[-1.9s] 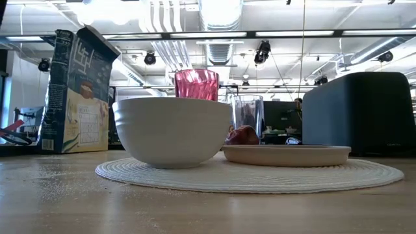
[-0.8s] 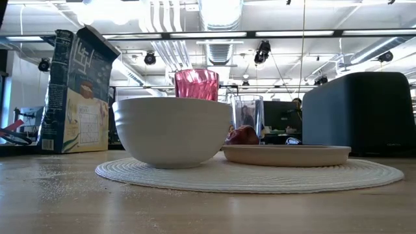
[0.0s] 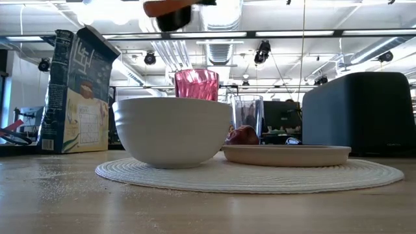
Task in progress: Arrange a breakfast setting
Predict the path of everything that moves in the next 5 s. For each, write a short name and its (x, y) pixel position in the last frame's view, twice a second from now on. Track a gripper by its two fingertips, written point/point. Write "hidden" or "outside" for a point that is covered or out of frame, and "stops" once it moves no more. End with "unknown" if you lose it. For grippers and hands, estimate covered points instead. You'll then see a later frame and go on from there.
orange-handled spoon: (182, 5) (109, 44) (111, 86) (119, 121) (121, 134) (118, 149) (114, 156) (110, 160) stops
robot's left gripper: outside (129, 52)/(129, 52) (83, 99)/(84, 99) (115, 127)/(116, 127) (120, 136)/(121, 136) (125, 154)/(126, 154) (107, 160)/(120, 157) (121, 90)/(132, 80) (103, 6)/outside outside (66, 35)/(55, 22)
robot's right gripper: outside outside outside outside outside outside outside outside outside/(309, 6) (321, 34)/(312, 43) (327, 55)/(317, 63)

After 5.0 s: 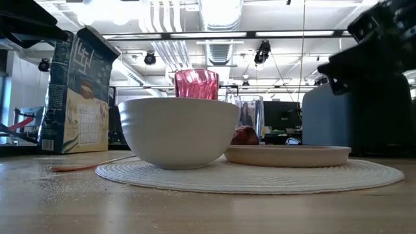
robot's left gripper: (66, 35)/(55, 22) (66, 38)/(55, 26) (67, 36)/(54, 25) (79, 56)/(68, 44) (82, 42)/(67, 28) (81, 51)/(67, 39) (80, 44)/(66, 31) stops
robot's right gripper: (327, 57)/(318, 65) (321, 81)/(315, 87) stops

